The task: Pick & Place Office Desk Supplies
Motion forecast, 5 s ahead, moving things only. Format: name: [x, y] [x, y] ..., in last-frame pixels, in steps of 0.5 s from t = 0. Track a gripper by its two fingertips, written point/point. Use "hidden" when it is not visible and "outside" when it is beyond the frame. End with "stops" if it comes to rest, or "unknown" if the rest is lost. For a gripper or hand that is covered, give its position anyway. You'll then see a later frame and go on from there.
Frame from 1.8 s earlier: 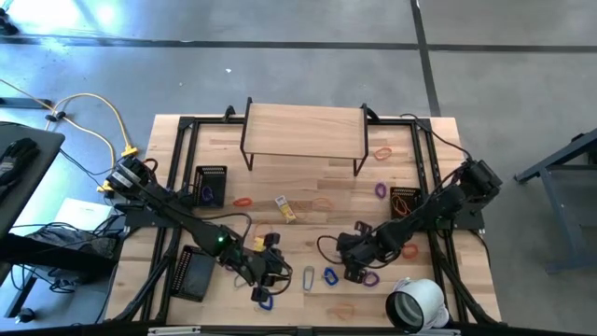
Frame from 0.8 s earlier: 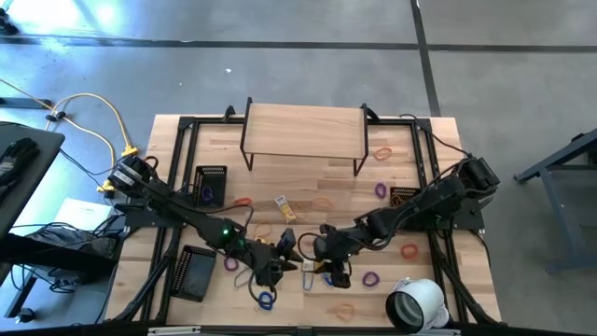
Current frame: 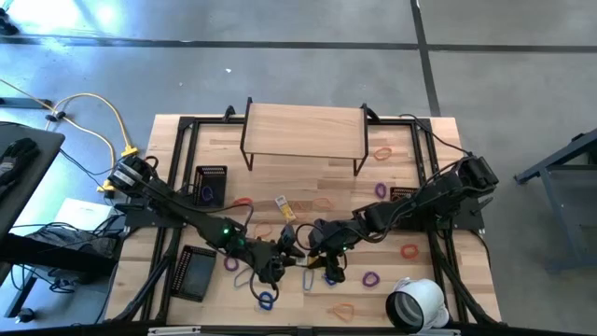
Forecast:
yellow and white glue tube: [309, 261] [308, 261] [301, 261] [287, 261] hidden hidden hidden [190, 281] [191, 280] [191, 277] [193, 274]
robot's left gripper: [305, 257]/[300, 263] [304, 258]/[302, 261] [303, 258]/[301, 262] [278, 258]/[278, 261] [208, 267]/[209, 269] [181, 267]/[183, 269] [185, 275]/[187, 277] [181, 281]/[183, 283] [187, 273]/[189, 275] stops
robot's right gripper: [308, 266]/[307, 260] [308, 267]/[307, 261] [311, 264]/[308, 250] [322, 270]/[321, 254] [324, 272]/[323, 256] [323, 270]/[322, 254] [324, 273]/[323, 257] stops

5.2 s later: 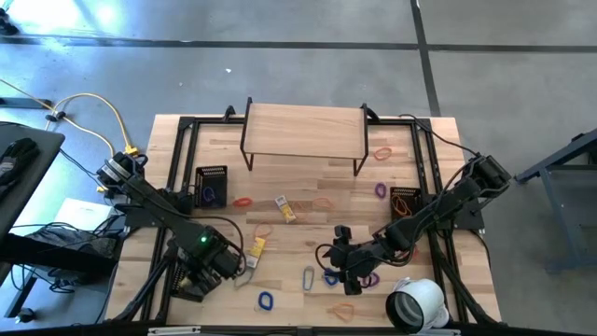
robot's left gripper: [184, 273]/[188, 278] [199, 262]/[204, 268] [229, 244]/[230, 253] [235, 245]/[236, 253] [241, 242]/[240, 250] [239, 251]/[237, 258] [230, 243]/[229, 250] [233, 252]/[232, 260] [235, 254]/[234, 262] [232, 251]/[231, 259] [231, 249]/[230, 255]

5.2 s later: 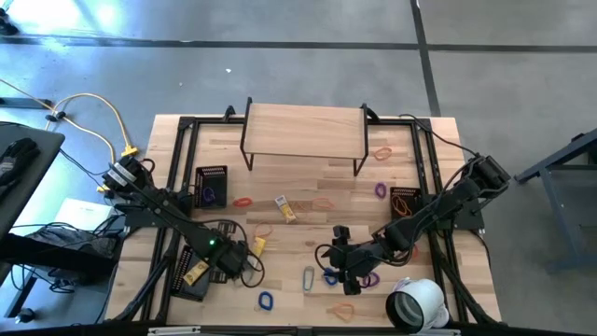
robot's left gripper: [231, 252]/[230, 254] [240, 248]/[240, 249] [221, 208]/[221, 208] [211, 182]/[211, 182] [211, 186]/[212, 186] [211, 182]/[214, 187] [209, 183]/[213, 188] [245, 206]/[250, 211] [257, 226]/[262, 232] stops

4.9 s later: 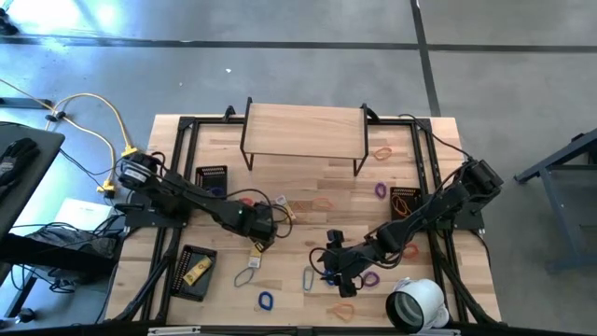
robot's left gripper: [256, 223]/[260, 228] [257, 225]/[258, 226] [271, 226]/[271, 226] [292, 245]/[292, 245] [293, 242]/[293, 242] [293, 241]/[293, 241] [293, 239]/[293, 239] [293, 239]/[293, 239] [293, 239]/[293, 239] [292, 234]/[294, 243] [291, 238]/[293, 247]
robot's right gripper: [320, 279]/[317, 263] [320, 279]/[317, 263] [319, 279]/[316, 263] [312, 267]/[311, 252] [305, 259]/[306, 243] [296, 256]/[297, 241] [293, 256]/[294, 241] [294, 247]/[295, 239] [296, 245]/[296, 245] [301, 242]/[301, 242] [339, 227]/[339, 227]

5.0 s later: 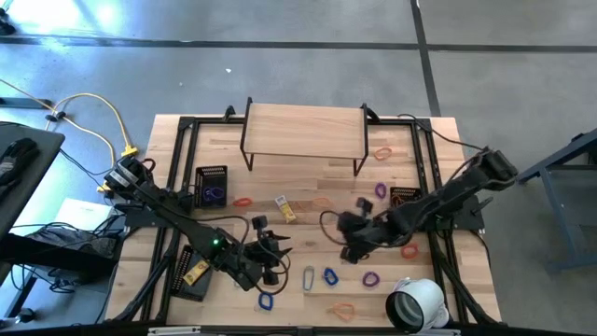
robot's right gripper: [339, 227]/[339, 227] [402, 202]/[402, 202] [409, 204]/[409, 204] [406, 208]/[406, 208] [413, 202]/[421, 199] [371, 199]/[376, 192] [372, 191]/[378, 186] [376, 196]/[382, 190] [377, 193]/[382, 188] [377, 195]/[383, 190] [375, 197]/[379, 192]

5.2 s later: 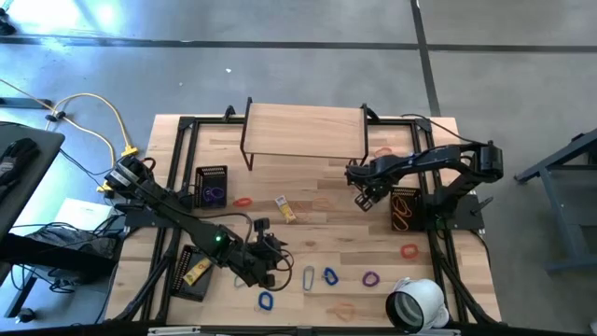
purple hair tie: hidden hidden hidden hidden [318, 282] [312, 278] [308, 273] [309, 273] [308, 273] [279, 240] [261, 220]
robot's left gripper: [288, 245]/[289, 254] [288, 245]/[289, 254] [286, 245]/[286, 255] [299, 251]/[298, 261] [307, 265]/[304, 275] [308, 267]/[305, 277] [310, 267]/[307, 277] [308, 271]/[307, 277] [306, 271]/[306, 272] [287, 249]/[287, 249] [245, 208]/[245, 209]
robot's right gripper: [376, 196]/[378, 194] [374, 196]/[375, 196] [333, 238]/[333, 238] [324, 280]/[324, 279] [321, 290]/[321, 290] [316, 286]/[316, 286] [312, 277]/[312, 277] [313, 274]/[313, 274] [313, 279]/[307, 270] [317, 279]/[311, 264] [318, 278]/[311, 263]

